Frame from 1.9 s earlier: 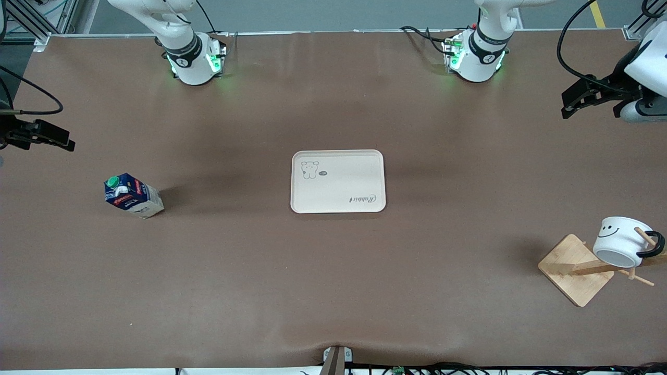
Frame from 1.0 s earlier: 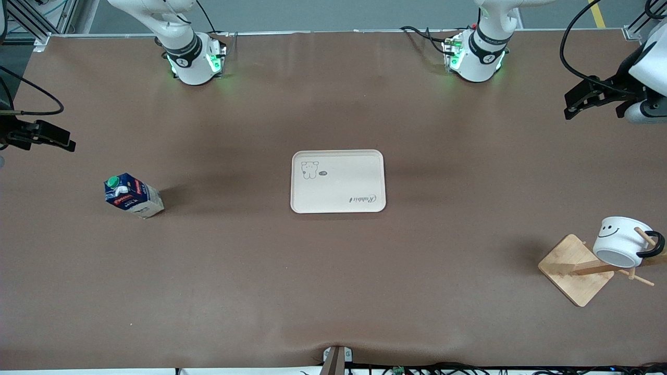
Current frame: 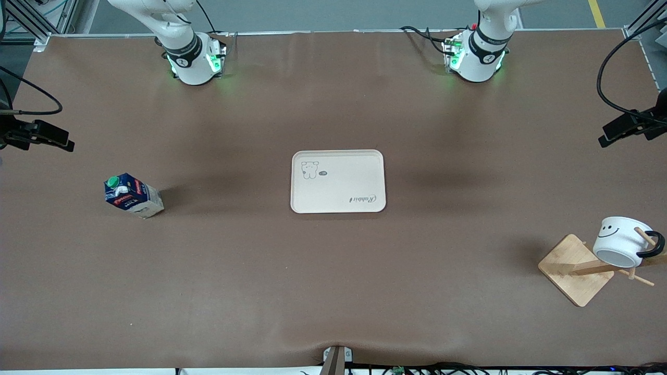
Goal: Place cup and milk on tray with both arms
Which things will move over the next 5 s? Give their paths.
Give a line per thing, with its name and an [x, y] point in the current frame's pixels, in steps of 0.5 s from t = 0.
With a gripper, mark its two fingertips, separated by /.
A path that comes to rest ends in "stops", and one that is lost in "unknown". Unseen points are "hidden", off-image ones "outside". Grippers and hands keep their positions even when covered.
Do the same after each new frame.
white smiley mug: [623, 242] [623, 242] [623, 242] [623, 242] [624, 242] [626, 243] [626, 244] [619, 239] [599, 221] [561, 207] [502, 196]
robot's left gripper: [605, 141]/[646, 134] [617, 156]/[648, 149] [614, 181]/[640, 176] [620, 197]/[644, 197] [626, 215]/[650, 218] [620, 226]/[639, 229] [613, 231]/[618, 232] [607, 232]/[610, 232] [593, 212]/[595, 213] [558, 197]/[561, 197] [493, 186]/[496, 186]
robot's right gripper: [30, 146]/[71, 147] [30, 146]/[71, 147] [32, 146]/[73, 148] [34, 147]/[75, 148] [35, 148]/[76, 148] [36, 148]/[76, 149] [37, 149]/[77, 149] [36, 149]/[76, 150] [44, 155]/[85, 155] [49, 155]/[89, 155] [73, 166]/[110, 165]

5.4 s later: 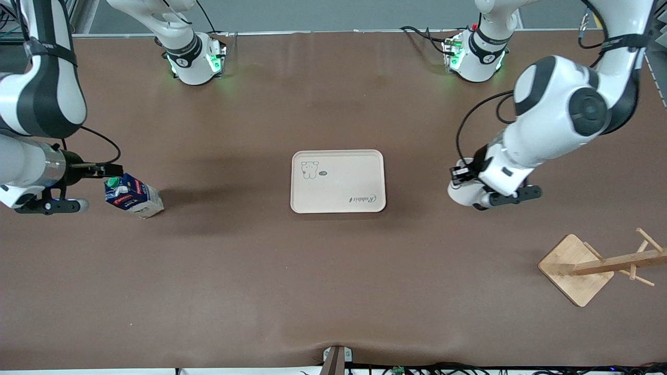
white smiley mug: [468, 187] [415, 178] hidden hidden [360, 168] [361, 167] [364, 166] [368, 168] stops
blue and white milk carton: [134, 196] [134, 196] [134, 196] [134, 196] [138, 192] [152, 184] [181, 177] [215, 168] [253, 164] [298, 170] [315, 171]
robot's left gripper: [458, 180]/[461, 180] [402, 169]/[405, 169] [358, 162]/[361, 161] [347, 168]/[349, 167] [344, 168]/[346, 167] [345, 167]/[347, 166] [353, 164]/[355, 163] [350, 169]/[362, 163] [349, 176]/[376, 163] [416, 175]/[450, 164] [509, 175]/[546, 162]
robot's right gripper: [84, 174]/[120, 173] [100, 192]/[133, 190] [96, 198]/[129, 193] [102, 197]/[134, 192] [112, 196]/[136, 191] [121, 189]/[142, 184] [160, 178]/[182, 176] [181, 174]/[203, 174] [241, 156]/[263, 161] [288, 167]/[308, 172] [304, 164]/[324, 170]

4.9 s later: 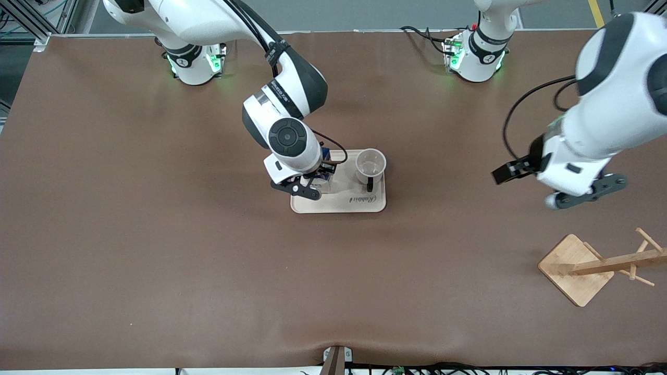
robot's left gripper: [498, 177]/[535, 164] [530, 157]/[570, 144] [549, 143]/[595, 134] [575, 120]/[625, 114] [600, 111]/[650, 106] [596, 114]/[646, 109] [590, 119]/[638, 115] stops
robot's right gripper: [305, 164]/[324, 169] [302, 165]/[322, 171] [302, 166]/[321, 172] [294, 167]/[322, 175] [294, 168]/[323, 177] [291, 167]/[321, 176] [259, 170]/[291, 183] [193, 161]/[225, 179] [107, 149]/[148, 156] [59, 139]/[102, 142] [50, 125]/[93, 127]

